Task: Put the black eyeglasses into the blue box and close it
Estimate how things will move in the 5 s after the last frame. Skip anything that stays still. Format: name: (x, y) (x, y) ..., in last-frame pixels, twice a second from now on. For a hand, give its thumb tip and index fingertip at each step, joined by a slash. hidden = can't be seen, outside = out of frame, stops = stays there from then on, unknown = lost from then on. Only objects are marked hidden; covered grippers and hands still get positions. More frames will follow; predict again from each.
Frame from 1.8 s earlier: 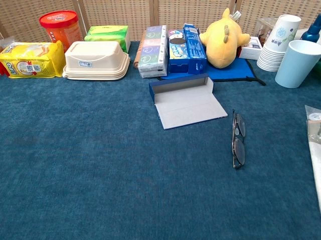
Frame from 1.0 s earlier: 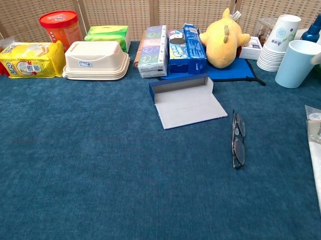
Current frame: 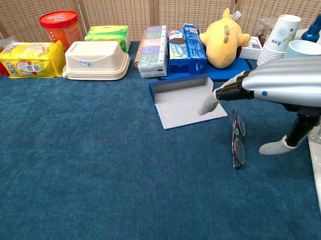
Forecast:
black eyeglasses: (238, 139) (238, 139) (238, 139) (238, 139) (238, 139) (238, 139) (238, 139) (240, 140) (246, 144) (249, 143) (249, 133)
silver robot hand: (261, 151)/(200, 113) (264, 154)/(206, 128) (263, 158)/(208, 136) (258, 155)/(212, 138) (248, 148)/(214, 141) (249, 146)/(229, 149) (255, 151)/(227, 147) (259, 154)/(232, 148) (261, 155)/(246, 152) (260, 154)/(253, 151) (257, 145)/(254, 142)

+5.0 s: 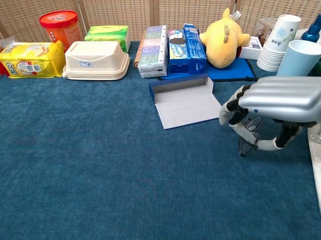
black eyeglasses: (249, 133) (228, 118) (209, 91) (197, 87) (196, 107) (207, 118) (207, 118) (207, 118) (204, 118) (198, 116) (195, 109)
silver robot hand: (257, 145)/(254, 142) (243, 118)/(245, 113) (220, 91)/(222, 85) (205, 86)/(207, 81) (205, 91)/(201, 86) (214, 95)/(194, 82) (223, 110)/(182, 74) (223, 119)/(177, 81) (208, 121)/(161, 82) (195, 114)/(152, 74) (193, 106)/(154, 65)

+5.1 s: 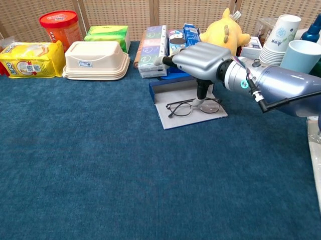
black eyeglasses: (194, 107) (194, 107) (192, 105) (187, 100) (186, 99) (186, 99) (187, 97) (187, 96) (187, 95) (187, 95) (195, 99)
blue folding box: (187, 101) (187, 101) (187, 101) (187, 101) (187, 101) (187, 101) (187, 101) (187, 101) (187, 101) (187, 101) (196, 105)
silver robot hand: (193, 104)/(154, 63) (200, 107)/(159, 67) (197, 105)/(157, 67) (191, 96)/(154, 57) (191, 96)/(154, 56) (188, 98)/(153, 60) (188, 95)/(154, 57) (186, 94)/(152, 55) (187, 100)/(150, 62) (186, 105)/(153, 72) (183, 108)/(164, 81)

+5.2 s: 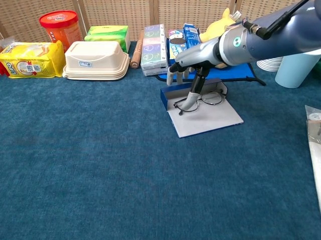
black eyeglasses: (200, 101) (209, 105) (214, 121) (219, 142) (224, 160) (225, 170) (231, 177) (237, 181) (238, 182) (239, 186) (234, 198)
blue folding box: (200, 107) (208, 112) (213, 130) (219, 151) (225, 170) (227, 184) (233, 191) (240, 196) (242, 198) (241, 201) (233, 207)
silver robot hand: (181, 109)/(169, 84) (203, 107)/(192, 85) (208, 125)/(196, 101) (215, 146)/(197, 117) (226, 165)/(202, 133) (218, 179)/(191, 143) (223, 189)/(193, 150) (243, 187)/(213, 149) (261, 183)/(231, 147) (275, 196)/(240, 155) (273, 212)/(235, 166)

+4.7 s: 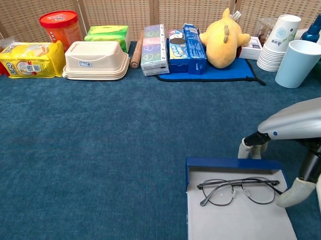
black eyeglasses: (239, 190) (231, 203) (230, 204) (230, 205) (230, 205) (230, 205) (230, 205) (230, 202) (229, 196) (230, 194) (231, 194)
blue folding box: (240, 203) (229, 210) stops
silver robot hand: (278, 203)/(241, 160) (269, 217)/(231, 170) (266, 205)/(220, 152) (255, 191)/(204, 131) (242, 187)/(189, 125) (233, 195)/(178, 134) (228, 202)/(173, 143) (222, 200)/(169, 142) (220, 190)/(170, 133) (231, 189)/(178, 133) (260, 202)/(197, 139)

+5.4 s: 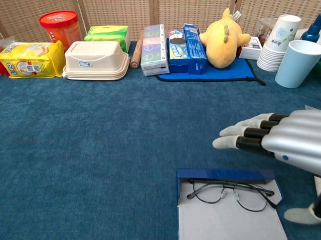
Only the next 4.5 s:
black eyeglasses: (231, 194) (231, 194) (231, 194) (231, 194) (231, 194) (230, 193) (229, 192) (225, 188) (217, 180) (216, 178)
blue folding box: (230, 210) (230, 210) (230, 210) (230, 210) (230, 210) (230, 209) (229, 208) (225, 204) (221, 197) (218, 188)
silver robot hand: (285, 215)/(214, 144) (302, 237)/(228, 155) (302, 239)/(235, 166) (300, 239)/(237, 179) (294, 239)/(233, 187) (286, 239)/(226, 188) (280, 239)/(220, 185) (274, 239)/(216, 171) (270, 235)/(213, 150) (254, 214)/(211, 159)

